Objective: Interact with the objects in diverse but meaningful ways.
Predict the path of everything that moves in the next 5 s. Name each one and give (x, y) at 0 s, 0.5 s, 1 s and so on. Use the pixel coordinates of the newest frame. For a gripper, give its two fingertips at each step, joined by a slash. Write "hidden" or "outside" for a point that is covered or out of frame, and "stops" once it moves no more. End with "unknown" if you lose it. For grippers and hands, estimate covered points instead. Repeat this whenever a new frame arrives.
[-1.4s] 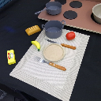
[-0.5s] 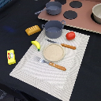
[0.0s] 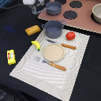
toy bread loaf: (33, 30) (33, 30) (33, 30) (33, 30) (33, 30) (33, 30) (33, 31) (32, 29) (28, 24) (28, 25) (30, 27)
gripper: (35, 10)/(41, 2) (34, 19)/(38, 11) (33, 22)/(34, 14) (32, 26)/(30, 18) (33, 29)/(31, 22) (33, 33)/(31, 25) (33, 33)/(32, 28) (32, 31)/(31, 27) (26, 23)/(25, 19) (27, 26)/(26, 22) (29, 28)/(28, 24)

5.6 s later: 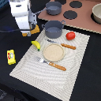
toy bread loaf: (30, 30) (30, 33) (30, 34) (31, 41) (33, 50) (34, 58) (34, 65) (33, 69) (33, 69) stops
gripper: (29, 32)/(29, 27) (28, 34)/(29, 29) (28, 36)/(29, 31) (28, 43)/(30, 36) (30, 52)/(32, 45) (32, 61)/(34, 54) (32, 69)/(34, 62) (29, 73)/(32, 64) (28, 74)/(33, 60) (27, 67)/(33, 54) (27, 57)/(36, 46)

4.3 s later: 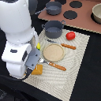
toy banana: (36, 45) (36, 45) (36, 45) (36, 45) (36, 45) (36, 45) (36, 45) (37, 45) (37, 45) (37, 45) (37, 41)
gripper: (27, 70)/(33, 56) (27, 62)/(34, 49) (28, 51)/(38, 42) (29, 47)/(39, 38) (31, 46)/(39, 37) (32, 47)/(40, 38) (33, 49)/(41, 40) (34, 48)/(42, 40) (38, 44)/(40, 42) (38, 44)/(40, 42) (39, 41)/(40, 39)

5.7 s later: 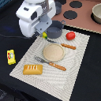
toy banana: (40, 34) (47, 35) (51, 43) (52, 49) (52, 52) (53, 52) stops
gripper: (42, 33)/(44, 31) (49, 35)/(51, 33) (53, 41)/(55, 39) (53, 48)/(55, 45) (54, 51)/(55, 49) (53, 52)/(60, 44) (46, 49)/(56, 39) (32, 45)/(43, 37) (17, 47)/(30, 39) (2, 54)/(18, 46) (0, 59)/(16, 52)

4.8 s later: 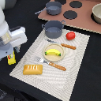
small yellow carton: (11, 57) (11, 57) (11, 57) (10, 57) (10, 57) (10, 57) (11, 57) (9, 56) (8, 48) (15, 38) (28, 48)
gripper: (1, 57)/(16, 50) outside/(15, 55) outside/(14, 56) (3, 60)/(18, 54) (4, 61)/(19, 55) (4, 61)/(18, 56) (8, 60)/(14, 57) (7, 59)/(13, 57) (5, 50)/(12, 48) (13, 40)/(19, 37) (21, 36)/(30, 32)

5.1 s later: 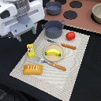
gripper: (21, 37)/(32, 31) (25, 37)/(37, 30) (30, 33)/(42, 26) (38, 26)/(50, 20) (45, 25)/(58, 19) (53, 27)/(64, 21) (59, 30)/(68, 22) (62, 32)/(64, 22) (65, 32)/(67, 23) (68, 31)/(71, 22) (67, 33)/(72, 24)

